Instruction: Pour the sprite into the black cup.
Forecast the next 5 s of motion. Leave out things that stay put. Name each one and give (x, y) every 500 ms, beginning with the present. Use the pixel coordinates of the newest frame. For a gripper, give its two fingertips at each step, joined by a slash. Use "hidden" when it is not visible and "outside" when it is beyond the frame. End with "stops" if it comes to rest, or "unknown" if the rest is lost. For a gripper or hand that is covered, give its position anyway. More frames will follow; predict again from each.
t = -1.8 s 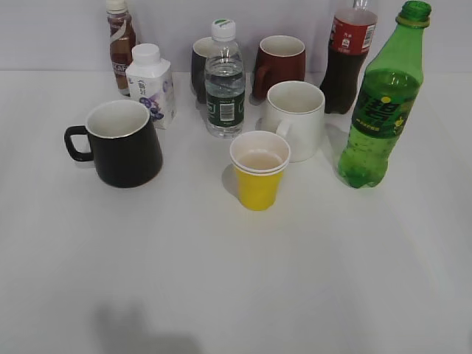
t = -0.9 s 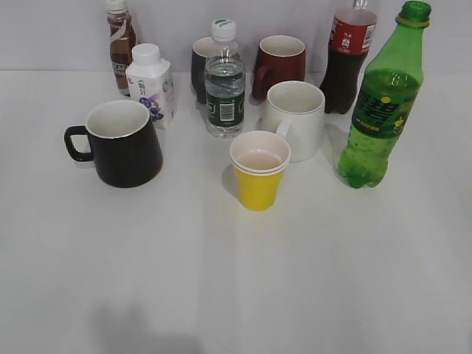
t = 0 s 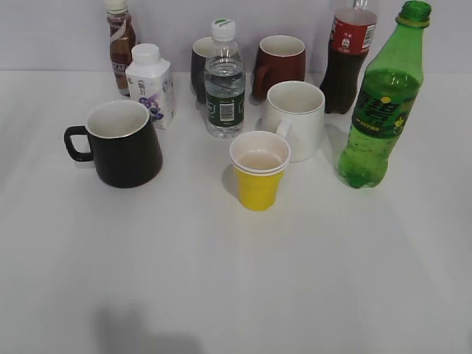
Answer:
black mug: (119, 144) (119, 144) (119, 144) (119, 144) (116, 139) (113, 126) (112, 110) (119, 109) (113, 117) (150, 129) (174, 141)
green Sprite bottle: (383, 103) (383, 103) (383, 103) (383, 103) (383, 103) (383, 102) (384, 102) (384, 101) (372, 95) (336, 58) (327, 56)
robot's left gripper: outside outside (41, 166)/(63, 170) (61, 135)/(83, 137) (84, 127)/(88, 128) (83, 91)/(86, 91) (76, 77)/(80, 78) (83, 76)/(87, 77) (81, 82)/(84, 84) (125, 89)/(128, 91) (155, 90)/(158, 93)
robot's right gripper: outside outside outside outside outside outside (443, 128)/outside (368, 121)/(414, 114) (343, 108)/(370, 103) (312, 82)/(334, 54) (306, 104)/(314, 66)

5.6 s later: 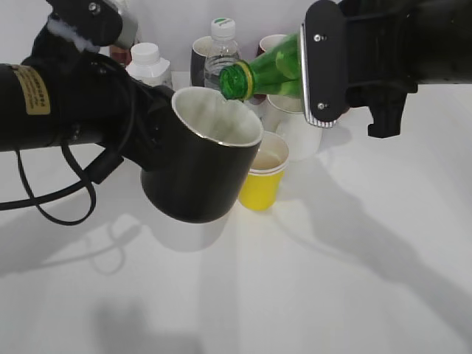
black mug: (196, 153) (197, 154) (197, 154) (197, 154) (194, 145) (178, 108) (99, 105) (112, 150) (110, 153) stops
green Sprite bottle: (327, 68) (330, 58) (331, 51) (331, 51) (324, 51) (313, 57) (431, 72) (423, 76) (422, 76) (413, 81) (397, 99)
robot's left gripper: (174, 105)/(177, 107) (175, 105)/(178, 108) (175, 105)/(178, 108) (175, 105)/(178, 108) (175, 104)/(178, 106) (145, 61)/(149, 62) (61, 83)/(64, 83) (77, 129)/(80, 130) (71, 139)/(77, 140) (58, 147)/(77, 150) (36, 148)/(56, 151)
robot's right gripper: (328, 75)/(326, 35) (334, 59)/(329, 19) (336, 50)/(330, 10) (336, 49)/(330, 9) (327, 66)/(329, 25) (289, 80)/(314, 54) (396, 76)/(428, 74) (386, 80)/(418, 75) (386, 78)/(418, 73) (382, 82)/(414, 77) (361, 110)/(390, 105)

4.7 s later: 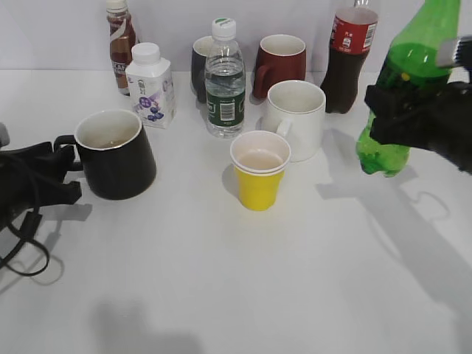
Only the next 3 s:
green Sprite bottle: (409, 83) (391, 106) (389, 109) stops
robot's left gripper: (51, 147)/(70, 150) (28, 143)/(49, 146) (16, 118)/(38, 121) outside outside outside outside
robot's right gripper: (374, 93)/(404, 88) (359, 119)/(387, 114) (356, 101)/(400, 94) outside outside outside outside

